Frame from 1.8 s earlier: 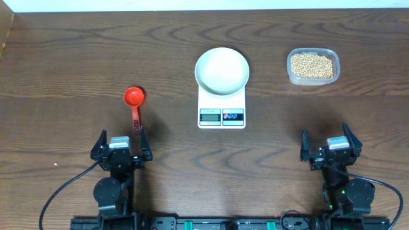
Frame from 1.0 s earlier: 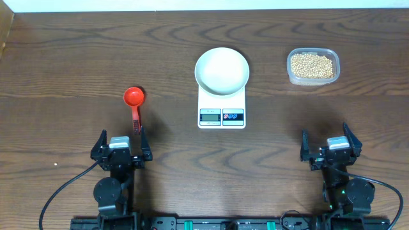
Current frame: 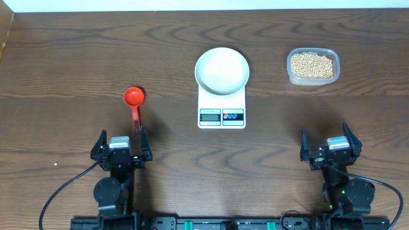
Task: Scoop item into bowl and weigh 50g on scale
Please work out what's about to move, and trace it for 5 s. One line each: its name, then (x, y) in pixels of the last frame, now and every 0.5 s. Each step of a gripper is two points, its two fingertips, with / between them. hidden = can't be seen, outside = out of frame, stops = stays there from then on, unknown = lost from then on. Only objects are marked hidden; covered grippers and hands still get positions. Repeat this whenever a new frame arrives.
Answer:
red measuring scoop: (135, 107) (135, 107) (135, 107) (135, 107) (135, 107) (135, 107) (135, 107) (135, 107) (135, 107) (141, 101) (139, 90)
robot's left gripper: (107, 130)/(142, 129) (107, 130)/(142, 129) (107, 130)/(142, 129) (107, 130)/(142, 129) (111, 115)/(146, 118) (113, 78)/(146, 81) (123, 77)/(150, 78) (120, 92)/(138, 91) (123, 90)/(132, 90) (128, 94)/(131, 94) (129, 93)/(130, 92)

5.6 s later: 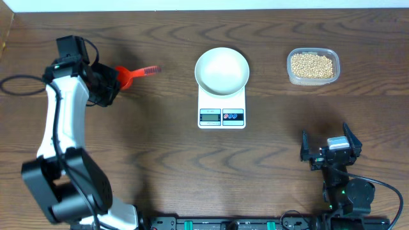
red measuring scoop: (134, 75) (176, 73) (210, 73) (212, 71) (212, 70) (211, 68) (211, 68) (212, 72) (214, 77) stops
robot's left gripper: (119, 87)/(119, 86) (162, 84)/(163, 83) (193, 81)/(193, 81) (194, 81)/(195, 80) (191, 78)/(192, 77) (191, 76)/(191, 75) (189, 76)/(190, 75) (189, 81)/(190, 80) (194, 86)/(195, 85) stops
robot's right gripper: (304, 130)/(341, 124) (304, 130)/(341, 124) (304, 130)/(341, 124) (293, 132)/(331, 118) (282, 132)/(315, 107) (271, 90)/(290, 65) (241, 59)/(256, 52) (237, 56)/(251, 57) (219, 75)/(229, 74) (222, 76)/(226, 75) (221, 77)/(224, 77)

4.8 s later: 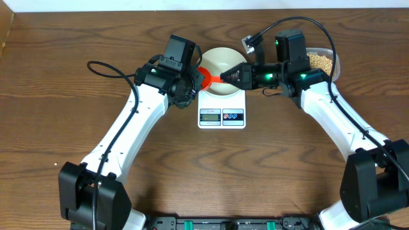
red measuring scoop: (214, 79) (214, 79) (214, 79) (214, 80) (234, 71) (267, 56) (303, 49) (307, 53) stops
robot's left gripper: (195, 87)/(196, 86) (195, 87)/(196, 86) (195, 87)/(196, 86) (195, 87)/(196, 86) (191, 93)/(201, 80) (196, 84)/(207, 77) (216, 105)/(217, 105) (221, 116)/(222, 116) (225, 112)/(226, 113) stops
robot's right gripper: (221, 77)/(225, 76) (221, 78)/(223, 78) (222, 79)/(222, 79) (222, 79)/(222, 79) (225, 78)/(225, 78) (279, 57)/(279, 57) (314, 54)/(314, 54) (316, 56)/(316, 56) stops

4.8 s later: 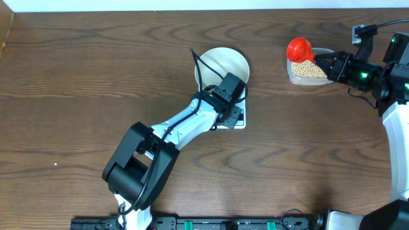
red measuring scoop: (307, 55) (307, 55) (307, 55) (307, 55) (307, 55) (316, 56) (322, 58) (322, 61) stops
robot's left gripper: (226, 114)/(227, 114) (226, 114)/(227, 115) (228, 111)/(228, 111) (227, 114)/(228, 114) (224, 110)/(225, 111) (205, 81)/(206, 81) (205, 86)/(206, 86) (228, 108)/(229, 108) (227, 120)/(228, 120) (230, 111)/(230, 112) (227, 113)/(228, 113)
robot's right gripper: (316, 58)/(316, 58) (316, 58)/(316, 58) (316, 58)/(316, 58) (316, 58)/(316, 58) (316, 58)/(316, 58) (325, 59)/(325, 59) (329, 60)/(329, 60) (329, 64)/(329, 64) stops

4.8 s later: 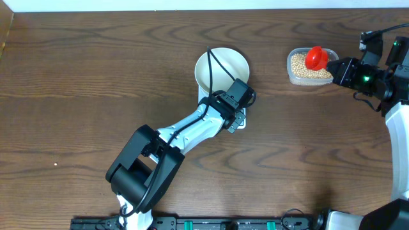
robot's left gripper: (228, 113)/(229, 114) (227, 112)/(227, 112) (225, 113)/(226, 113) (226, 110)/(227, 110) (226, 111)/(227, 111) (226, 114)/(227, 114) (226, 114)/(226, 115) (227, 87)/(228, 88) (219, 90)/(220, 91) (221, 108)/(222, 109) (226, 117)/(227, 117)

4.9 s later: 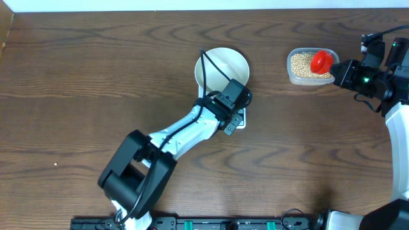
robot's left gripper: (226, 116)/(227, 116) (227, 114)/(228, 115) (227, 113)/(227, 114) (227, 114)/(228, 115) (227, 114)/(228, 115) (226, 102)/(227, 103) (220, 84)/(221, 84) (171, 61)/(172, 61) (155, 59)/(156, 59) (164, 66)/(166, 66) (174, 97)/(175, 97)

